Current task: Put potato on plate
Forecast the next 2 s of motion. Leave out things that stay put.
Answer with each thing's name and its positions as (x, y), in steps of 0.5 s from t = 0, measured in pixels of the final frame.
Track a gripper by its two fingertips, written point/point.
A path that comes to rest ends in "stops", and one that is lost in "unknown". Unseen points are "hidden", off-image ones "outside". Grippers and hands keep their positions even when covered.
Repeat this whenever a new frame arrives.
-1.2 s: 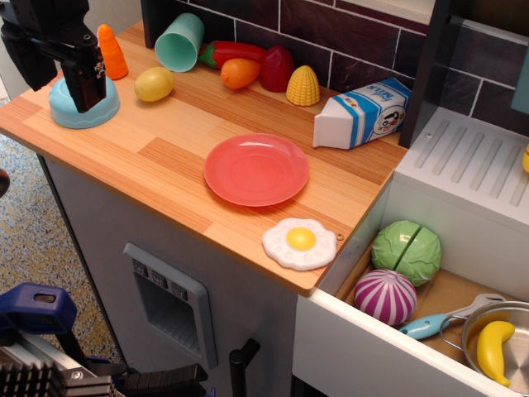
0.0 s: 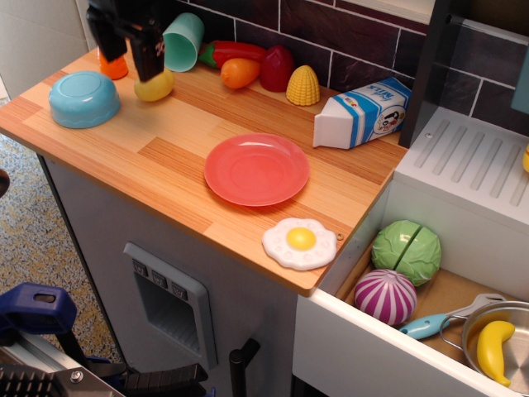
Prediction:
yellow toy potato: (154, 84) (154, 84) (154, 84) (153, 86) (174, 69)
black robot gripper: (111, 60)/(146, 80) (128, 56)/(159, 77) (135, 73)/(168, 94) (137, 91)/(164, 105) (157, 76)/(187, 92)

